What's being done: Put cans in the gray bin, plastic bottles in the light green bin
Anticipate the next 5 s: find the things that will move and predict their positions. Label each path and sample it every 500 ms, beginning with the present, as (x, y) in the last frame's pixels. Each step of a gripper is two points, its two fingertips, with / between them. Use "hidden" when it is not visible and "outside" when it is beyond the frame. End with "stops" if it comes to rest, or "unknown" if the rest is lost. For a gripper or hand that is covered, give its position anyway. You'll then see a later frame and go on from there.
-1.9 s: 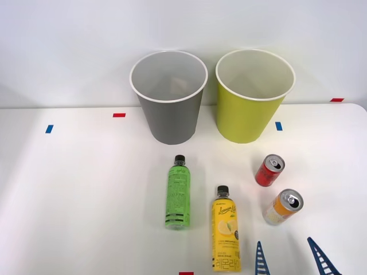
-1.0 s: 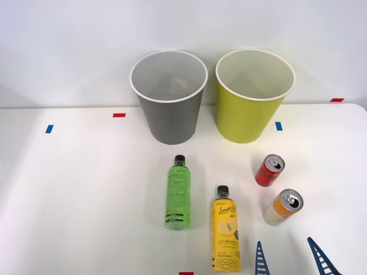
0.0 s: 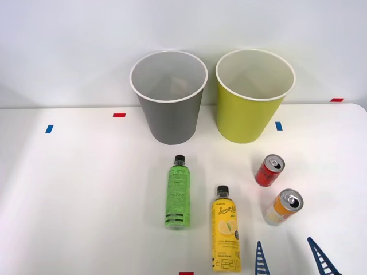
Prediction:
blue-fingered gripper: (259, 241)/(309, 238) (259, 241)/(309, 238) (259, 241)/(309, 238) (259, 241)/(309, 238) (260, 242)/(310, 239) (263, 246)/(314, 244) (270, 229)/(321, 230) (265, 218)/(314, 220) (265, 209)/(312, 212) (265, 200)/(311, 203) (265, 193)/(309, 197)

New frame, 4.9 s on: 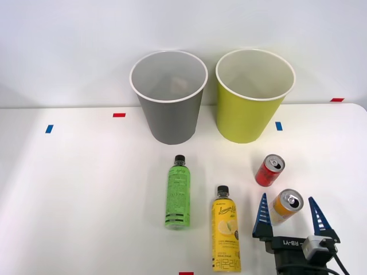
orange and white can: (283, 207) (284, 207) (284, 207) (285, 210) (289, 208) (286, 180) (264, 136) (234, 98) (205, 62) (178, 47) (163, 54)
blue-fingered gripper: (264, 193)/(310, 197) (269, 193)/(305, 197) (273, 193)/(300, 198) (276, 198)/(298, 201) (280, 195)/(304, 198) (276, 166)/(300, 169) (255, 122)/(278, 122) (224, 82)/(247, 80) (192, 45)/(215, 42) (165, 30)/(187, 29) (147, 28)/(169, 24)

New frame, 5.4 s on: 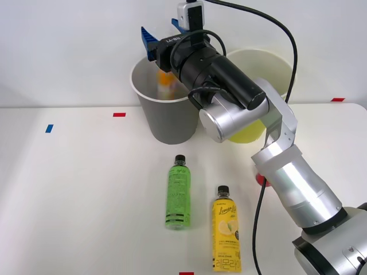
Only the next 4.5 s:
orange and white can: (166, 87) (165, 97) (163, 107) (162, 115) stops
blue-fingered gripper: (142, 27)/(173, 19) (181, 60)/(218, 51) (220, 94)/(264, 83) (257, 127)/(306, 117) (284, 160)/(337, 158) (310, 191)/(365, 197) (303, 202)/(357, 208) (283, 227)/(337, 227) (277, 240)/(331, 239) (279, 244)/(334, 246)

